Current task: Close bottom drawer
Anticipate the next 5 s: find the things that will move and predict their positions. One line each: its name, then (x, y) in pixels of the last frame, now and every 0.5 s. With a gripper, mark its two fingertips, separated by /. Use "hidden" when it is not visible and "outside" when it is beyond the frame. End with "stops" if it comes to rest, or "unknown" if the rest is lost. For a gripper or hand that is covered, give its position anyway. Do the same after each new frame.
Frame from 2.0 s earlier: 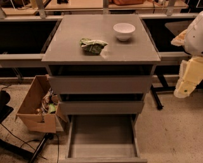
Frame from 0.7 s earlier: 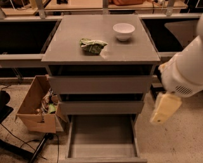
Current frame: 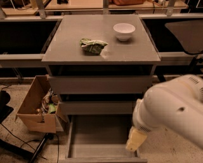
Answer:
robot gripper with yellow fingers: (127, 148)/(131, 151) (121, 162)/(126, 162) outside outside outside outside outside outside outside outside outside

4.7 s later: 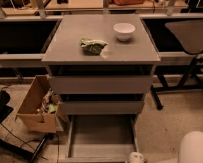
gray drawer: (103, 140) (103, 138) (102, 135) (102, 134) (102, 132) (102, 131) (102, 128) (102, 126) (102, 125) stops
robot gripper with yellow fingers: outside outside (126, 156)/(125, 159) (125, 155)/(123, 158) (124, 152)/(122, 155) (124, 149)/(122, 152) (124, 144)/(122, 147) (123, 139)/(122, 142) (123, 136)/(121, 138) (123, 133)/(122, 136) (123, 132)/(122, 135)

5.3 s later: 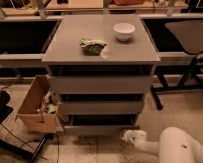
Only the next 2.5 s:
robot gripper with yellow fingers: (123, 132)/(122, 135) (125, 126)/(120, 144) (126, 123)/(119, 147) (127, 124)/(122, 145) (132, 126)/(128, 143) (136, 128)/(134, 141)

